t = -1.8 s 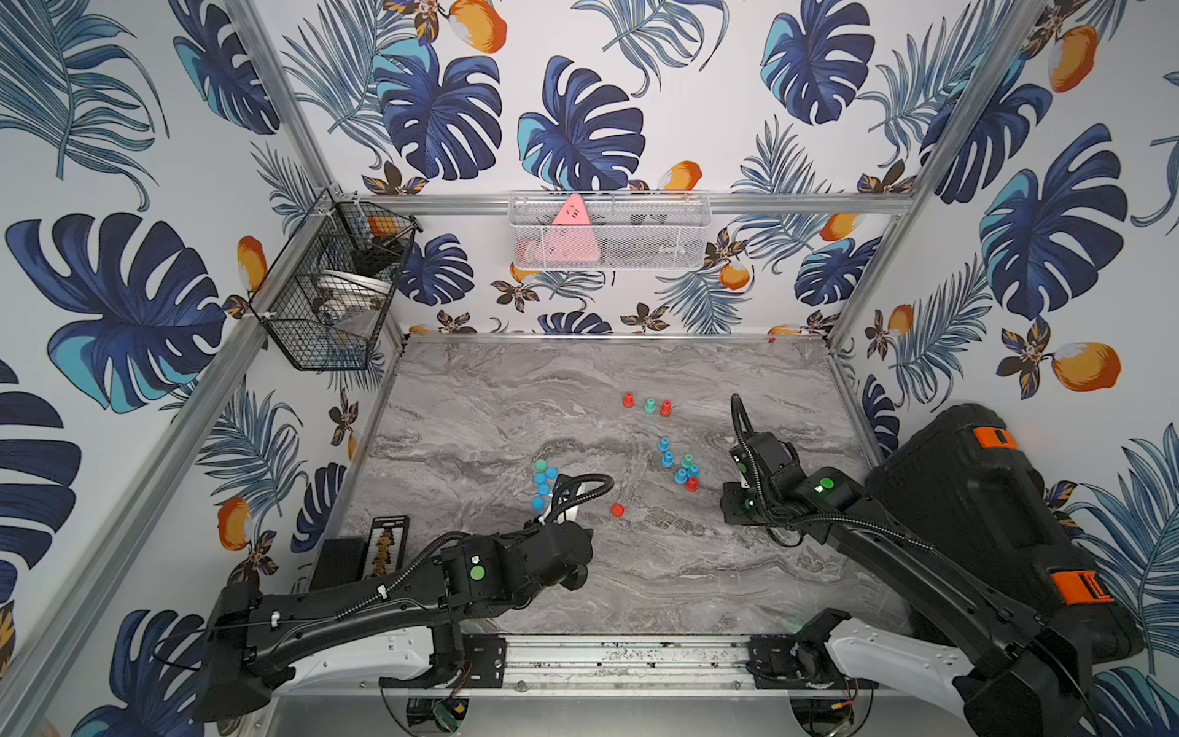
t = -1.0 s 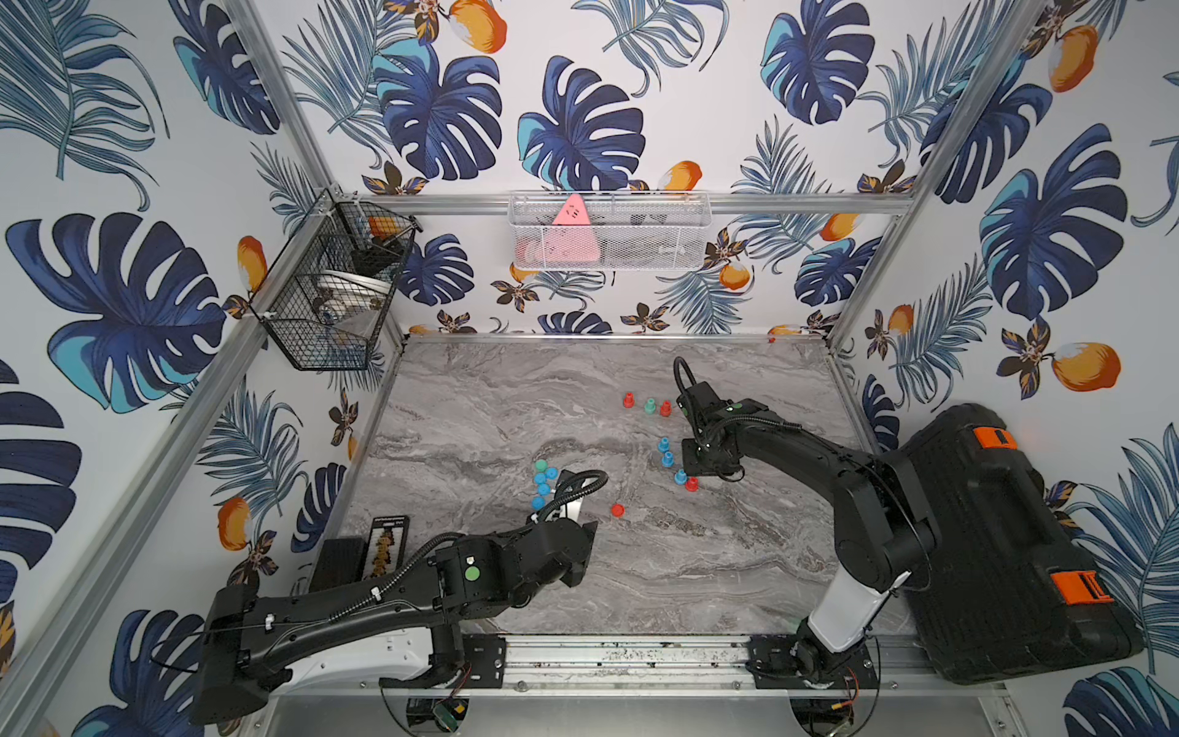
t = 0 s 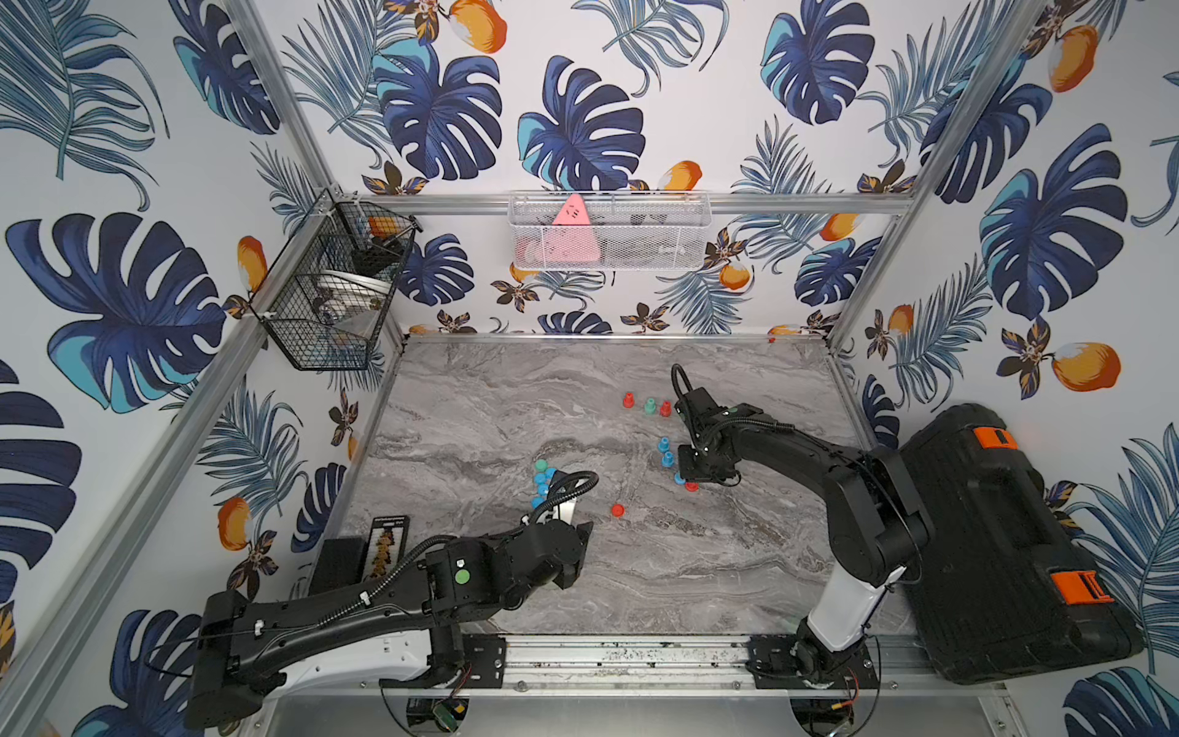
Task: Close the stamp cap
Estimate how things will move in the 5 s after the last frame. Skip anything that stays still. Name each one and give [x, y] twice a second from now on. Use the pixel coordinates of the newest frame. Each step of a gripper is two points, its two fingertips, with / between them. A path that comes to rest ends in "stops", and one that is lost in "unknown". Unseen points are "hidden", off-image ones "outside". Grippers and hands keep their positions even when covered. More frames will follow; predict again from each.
red stamp body: [617, 510] [617, 510] [617, 510] [617, 510] [617, 510] [617, 510] hidden hidden hidden [622, 476] [636, 461]
robot's left gripper: [568, 515]/[592, 526] [567, 515]/[591, 525] [565, 516]/[589, 526] [561, 517]/[585, 527] [559, 517]/[583, 527] [555, 517]/[580, 526] [552, 517]/[576, 527] [551, 516]/[575, 526] [546, 521]/[570, 530] [535, 522]/[560, 530] [530, 524]/[554, 531]
robot's right gripper: [689, 477]/[703, 477] [690, 483]/[702, 483] [687, 484]/[696, 484] [645, 486]/[654, 485] [620, 501]/[628, 498] [615, 505]/[623, 503] [613, 506]/[622, 504] [613, 507]/[621, 505] [614, 497]/[623, 495] [618, 469]/[625, 468] [634, 456]/[642, 455]

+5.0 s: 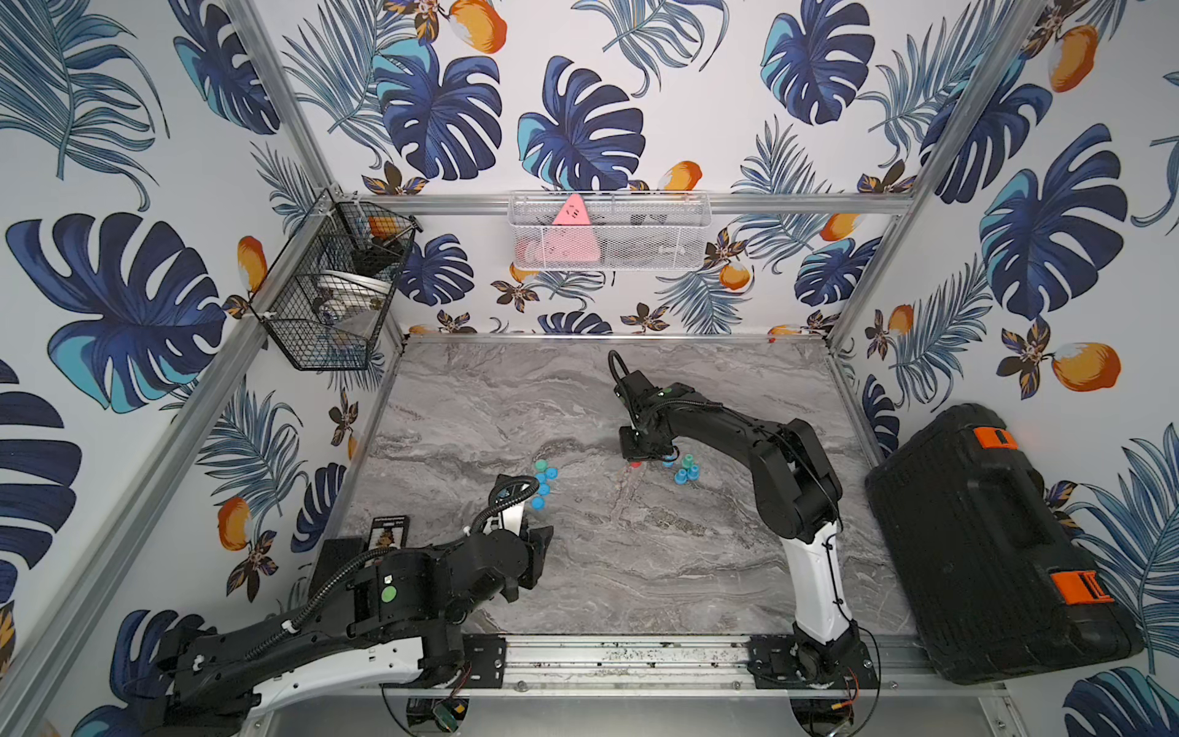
red stamp cap: hidden [639, 439] [672, 415] [686, 406] stops
red stamp body: [636, 462] [639, 442] [672, 419] [686, 411] stops
robot's left gripper: [529, 524]/[553, 531] [535, 525]/[559, 534] [537, 524]/[561, 534] [543, 525]/[567, 535] [546, 526]/[569, 537] [547, 527]/[570, 537] [549, 523]/[573, 534] [553, 524]/[577, 534] [558, 507]/[582, 512] [556, 494]/[578, 495] [542, 503]/[563, 503]
robot's right gripper: [633, 457]/[641, 456] [636, 434]/[644, 434] [665, 403]/[672, 403] [686, 408]/[694, 409] [686, 409]/[693, 409] [684, 407]/[694, 409] [683, 405]/[703, 408] [700, 427]/[722, 430] [709, 480]/[733, 483] [720, 500]/[744, 503] [721, 506]/[745, 509]

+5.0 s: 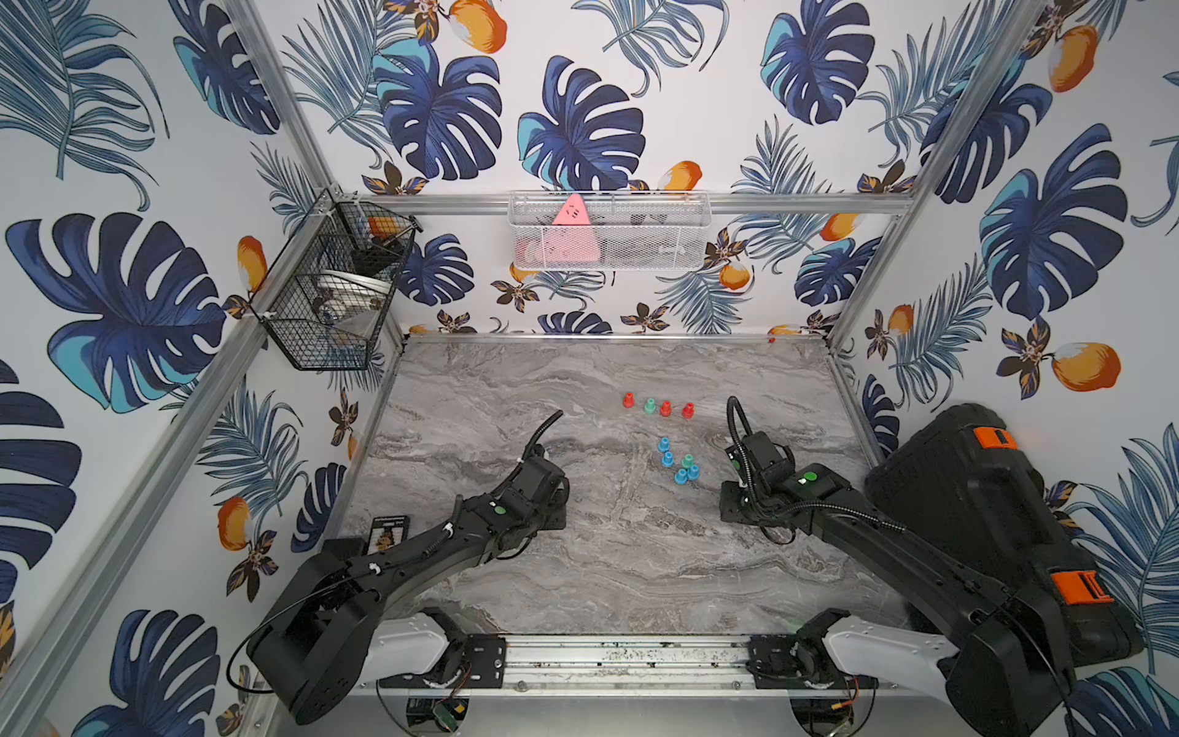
robot's left gripper: [542, 503]/[563, 503] [536, 502]/[556, 499] [538, 498]/[558, 496] [541, 499]/[560, 496] [539, 506]/[559, 503] [564, 519]/[583, 520] [592, 521]/[612, 524] [620, 516]/[639, 519] [627, 511]/[646, 515] [625, 506]/[647, 511] [606, 486]/[630, 491]

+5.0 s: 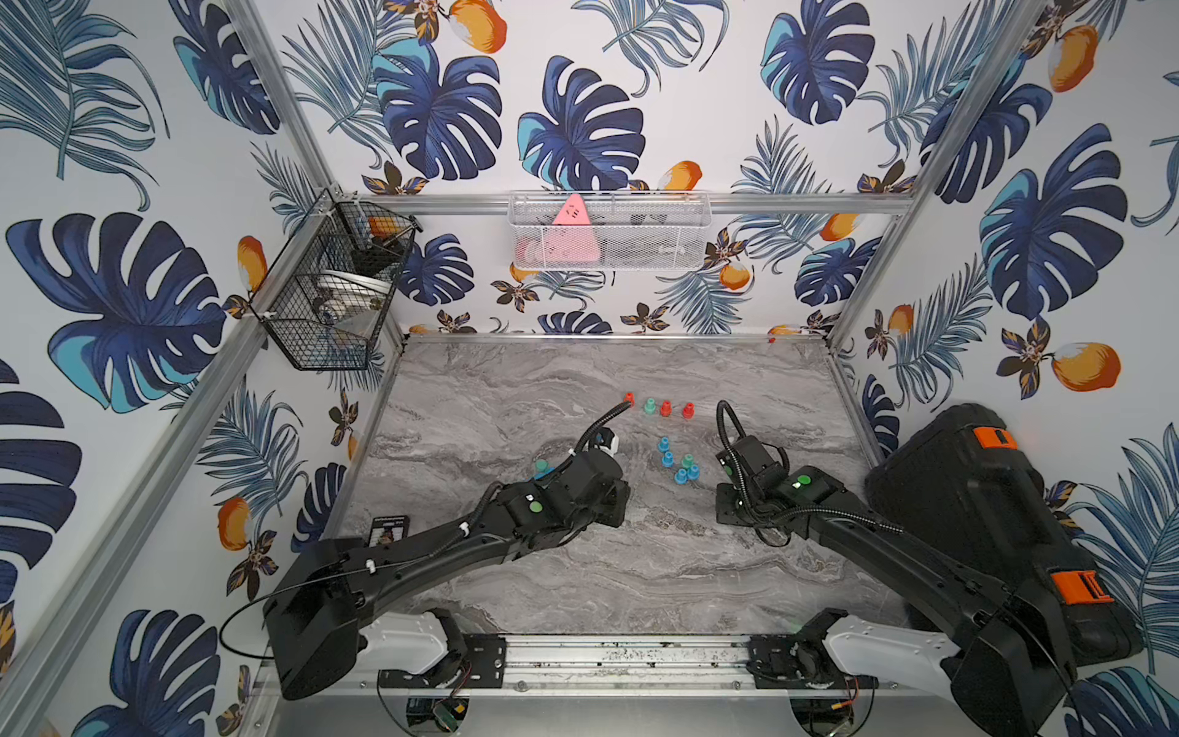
robot's left gripper: [606, 486]/[630, 491] [552, 498]/[576, 506] [522, 504]/[547, 514] stops
robot's right gripper: [718, 506]/[741, 508] [705, 484]/[729, 485] [696, 466]/[718, 467] [689, 472]/[708, 473] [689, 468]/[707, 469] [690, 472]/[704, 473] [696, 468]/[705, 468] [666, 462]/[675, 461] [629, 497]/[637, 495] [615, 507]/[624, 505] [615, 513]/[623, 510]

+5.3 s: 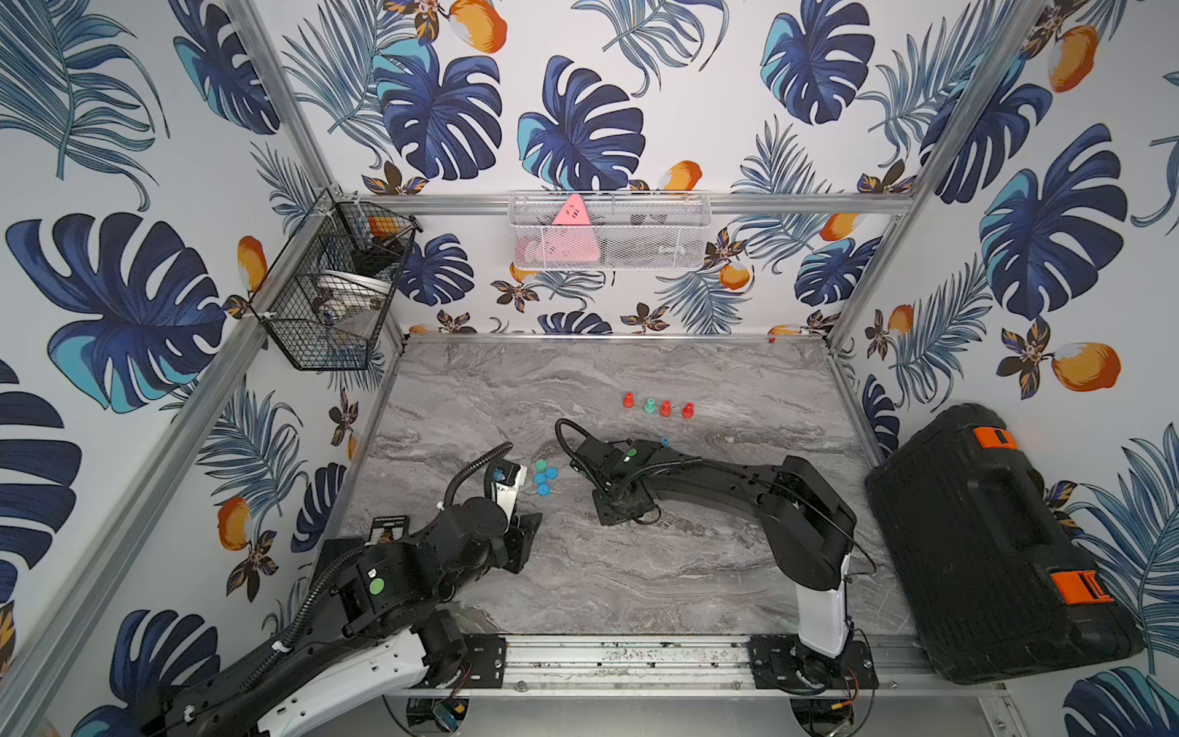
robot's left gripper: [518, 508]/[542, 518] [518, 508]/[542, 518] [517, 508]/[542, 518] [517, 508]/[541, 518] [517, 508]/[541, 519] [518, 508]/[542, 519] [518, 509]/[543, 519] [519, 508]/[543, 519] [519, 508]/[544, 518] [522, 508]/[547, 518] [549, 506]/[573, 513]
robot's right gripper: [614, 514]/[623, 512] [610, 522]/[619, 519] [609, 523]/[618, 521] [608, 500]/[616, 498] [613, 435]/[620, 434] [608, 407]/[615, 407] [606, 411]/[618, 410] [600, 409]/[617, 407] [623, 424]/[642, 420] [692, 472]/[717, 470] [728, 500]/[755, 500]

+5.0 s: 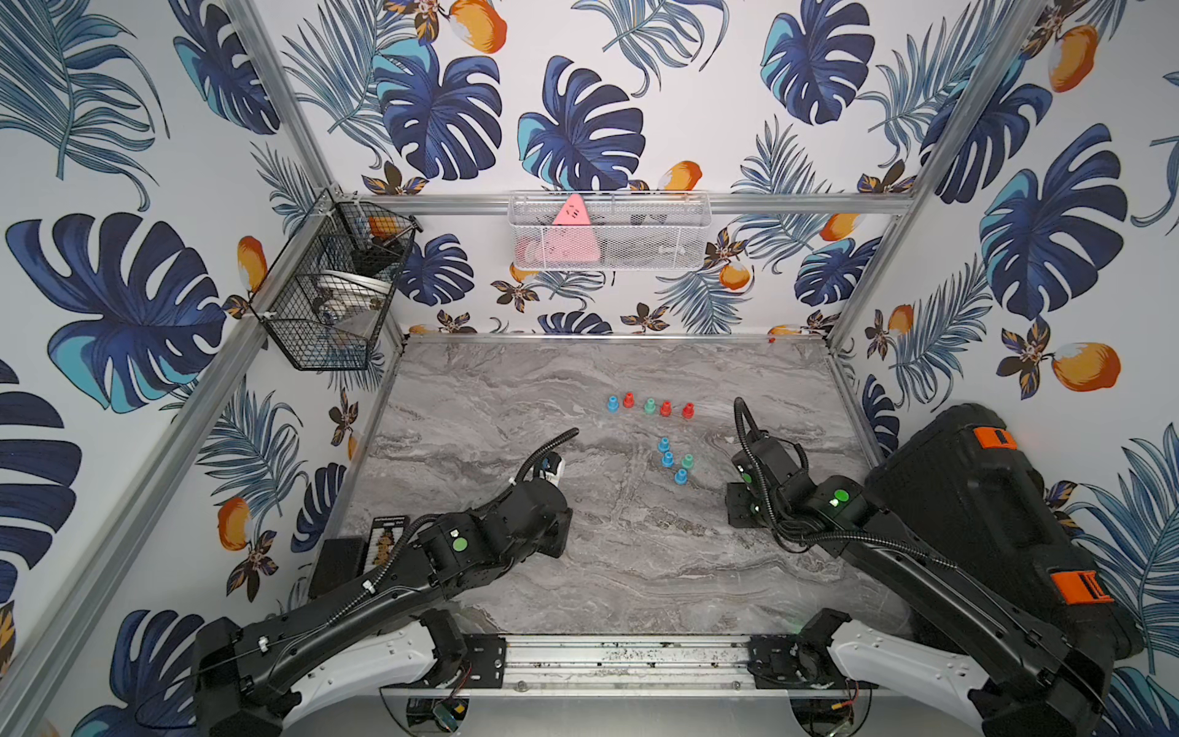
robot's left gripper: [547, 506]/[572, 514] [550, 498]/[573, 500] [546, 495]/[568, 494] [543, 493]/[564, 491] [545, 492]/[565, 489] [545, 490]/[565, 487] [545, 492]/[564, 490] [569, 505]/[589, 505] [616, 511]/[635, 513] [624, 513]/[644, 516] [634, 487]/[656, 492]

